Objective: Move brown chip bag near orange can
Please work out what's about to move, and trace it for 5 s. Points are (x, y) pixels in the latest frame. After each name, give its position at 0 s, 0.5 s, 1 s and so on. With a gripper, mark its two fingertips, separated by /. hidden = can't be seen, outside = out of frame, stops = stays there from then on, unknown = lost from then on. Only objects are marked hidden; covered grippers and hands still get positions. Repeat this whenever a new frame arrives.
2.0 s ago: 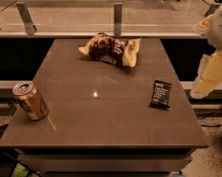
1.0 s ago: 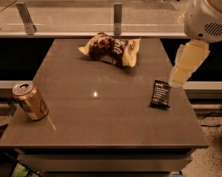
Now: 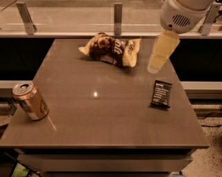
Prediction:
robot gripper: (152, 71)/(163, 17) (148, 67)/(158, 16) (141, 63)/(153, 16) (134, 59)/(146, 16) (128, 58)/(138, 17) (121, 57)/(130, 19) (118, 56)/(125, 21) (116, 58)/(123, 25) (114, 61)/(122, 29) (111, 60)/(118, 30) (108, 58)/(115, 31)

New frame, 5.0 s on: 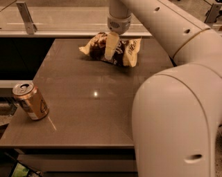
brown chip bag: (112, 50) (112, 50) (112, 50) (112, 48) (111, 48) (111, 48) (111, 48) (110, 42) (110, 37) (108, 34) (107, 36)
robot gripper: (108, 58)/(115, 31) (107, 57)/(114, 33) (109, 53)/(114, 38) (111, 50)/(113, 44) (111, 49)/(113, 46) (111, 49)/(113, 46) (111, 49)/(113, 46) (111, 43)/(113, 40) (110, 39)/(112, 35) (109, 36)/(111, 32) (108, 38)/(111, 34)

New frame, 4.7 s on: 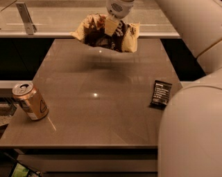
brown chip bag: (107, 34) (107, 38) (105, 43) (102, 50) (98, 59) (96, 68) (95, 76) (87, 81) (83, 85) (79, 88) (77, 88)
robot gripper: (108, 36)/(111, 32) (108, 40)/(110, 36) (107, 46)/(109, 42) (103, 53)/(106, 49) (99, 63)/(102, 58) (98, 72)/(100, 67) (96, 80)/(99, 76) (87, 86)/(90, 81) (83, 89)/(85, 85) (79, 91)/(82, 87) (77, 91)/(80, 87)

